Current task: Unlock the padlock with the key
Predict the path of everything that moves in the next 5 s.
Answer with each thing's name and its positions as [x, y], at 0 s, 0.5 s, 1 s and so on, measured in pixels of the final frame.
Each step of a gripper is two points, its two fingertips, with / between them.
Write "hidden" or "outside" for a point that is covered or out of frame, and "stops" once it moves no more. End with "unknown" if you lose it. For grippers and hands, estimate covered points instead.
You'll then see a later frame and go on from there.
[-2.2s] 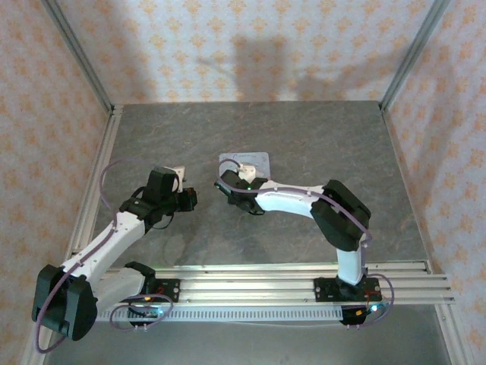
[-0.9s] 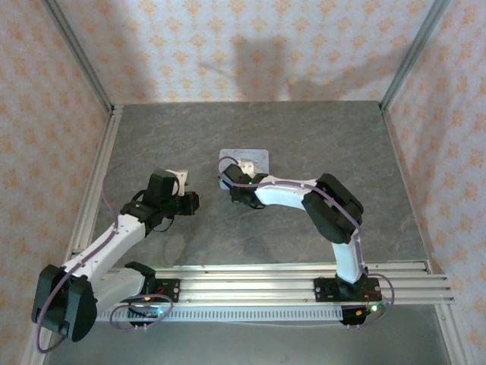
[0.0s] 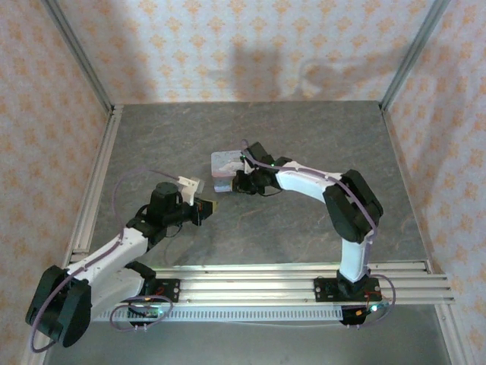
small metal key: [218, 204] [222, 197] [226, 191] [227, 187] [228, 185] [228, 185] [228, 184] [230, 183] stops
robot's left gripper: [215, 204]/[215, 204] [220, 203]/[220, 203] [223, 191]/[223, 192] [223, 190]/[224, 190] [225, 188]/[225, 188] [226, 187]/[226, 187] [224, 185]/[224, 185] [227, 185]/[227, 185] stops
robot's right gripper: [234, 189]/[237, 189] [235, 184]/[237, 185] [234, 183]/[237, 185] [234, 180]/[236, 181] [234, 179]/[236, 180] [233, 179]/[235, 180] [233, 179]/[235, 180] [234, 178]/[236, 179] stops

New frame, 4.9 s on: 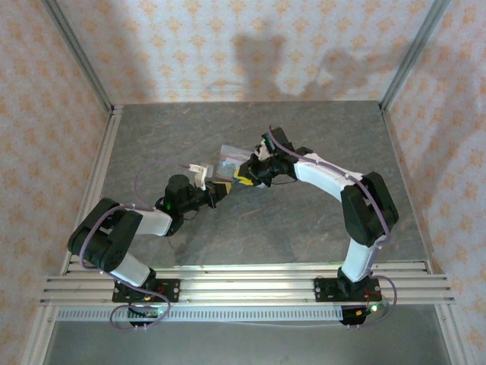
robot's left gripper: [230, 184]/[230, 184] [228, 183]/[228, 183] [227, 182]/[227, 182] [226, 180]/[226, 180] [229, 182]/[229, 182] [232, 185]/[232, 185] [232, 186]/[232, 186] [235, 184]/[235, 184] [238, 189]/[238, 189] [237, 193]/[241, 194] [229, 189]/[233, 191]

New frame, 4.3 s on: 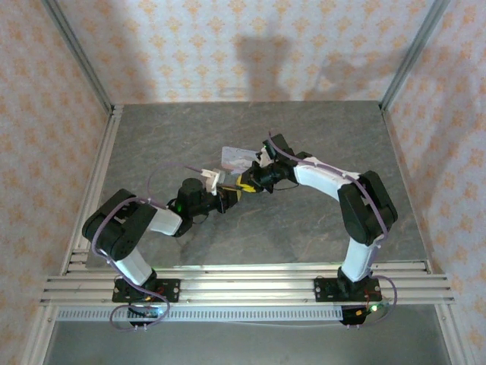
light blue cartoon tin box: [245, 169] [244, 169] [243, 168] [243, 169] [241, 171] [239, 174] [238, 176] [238, 177] [235, 176] [233, 176] [231, 176]
small blue padlock: [238, 187] [238, 187] [237, 187] [236, 188] [237, 193] [238, 197] [238, 200] [238, 201] [236, 200] stops
robot's left gripper: [238, 191]/[240, 192] [228, 188]/[233, 190] [230, 193]/[234, 194] [235, 190]/[237, 190] [237, 191]/[237, 191] [233, 202]/[234, 202] stops
robot's right gripper: [240, 186]/[242, 187] [239, 186]/[241, 188] [239, 186]/[241, 188] [239, 186]/[241, 188] [240, 186]/[242, 188] [236, 192]/[244, 197] [238, 197]/[248, 203] [238, 195]/[247, 202] [236, 194]/[243, 201] [234, 195]/[240, 201] [237, 198]/[237, 199]

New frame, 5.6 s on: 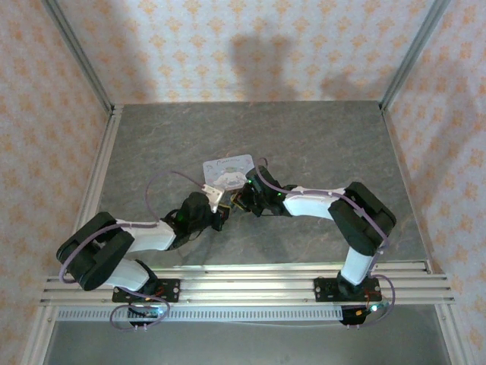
small blue padlock: [233, 203] [233, 201] [232, 200] [230, 200] [229, 201] [229, 201] [229, 201] [235, 195] [247, 195] [249, 195] [251, 191]
small metal key: [230, 208] [230, 207] [229, 207] [227, 206] [226, 206] [226, 206] [226, 205] [231, 202] [241, 202] [245, 202] [247, 198]
robot's left gripper: [229, 208]/[229, 208] [230, 209]/[230, 209] [229, 208]/[229, 208] [226, 207]/[226, 207] [227, 207]/[227, 207] [227, 207]/[227, 207] [225, 207]/[227, 208] [219, 206]/[226, 210] [207, 209]/[215, 213] stops
robot's right gripper: [235, 201]/[236, 201] [234, 192]/[243, 200] [234, 194]/[243, 202] [234, 194]/[242, 203] [230, 198]/[238, 205] [231, 200]/[233, 202] [231, 200]/[232, 201] [239, 192]/[239, 192] [248, 192]/[249, 192] [251, 193]/[251, 193] [254, 190]/[255, 190]

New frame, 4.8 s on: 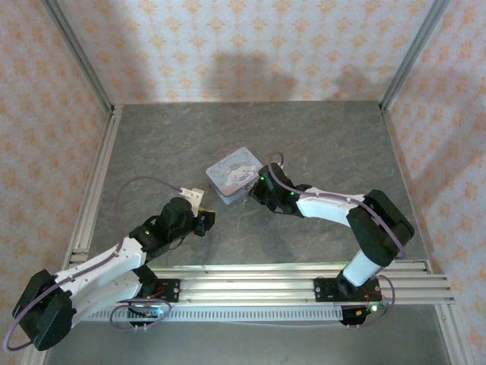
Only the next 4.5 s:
small blue padlock: [250, 193] [253, 189] [231, 201] [204, 212] [194, 220] stops
small metal key: [245, 200] [249, 195] [228, 206] [203, 219] [192, 229] stops
robot's left gripper: [205, 210]/[213, 213] [201, 208]/[211, 211] [167, 192]/[195, 193] [140, 193]/[170, 186] [138, 196]/[168, 189] [147, 162]/[175, 157] [140, 168]/[166, 163] [150, 173]/[176, 171] stops
robot's right gripper: [253, 191]/[254, 191] [259, 183]/[259, 183] [251, 189]/[252, 189] [195, 216]/[196, 216] [194, 210]/[208, 210] [273, 155]/[302, 162] [338, 169]/[366, 179] [338, 168]/[364, 179] stops

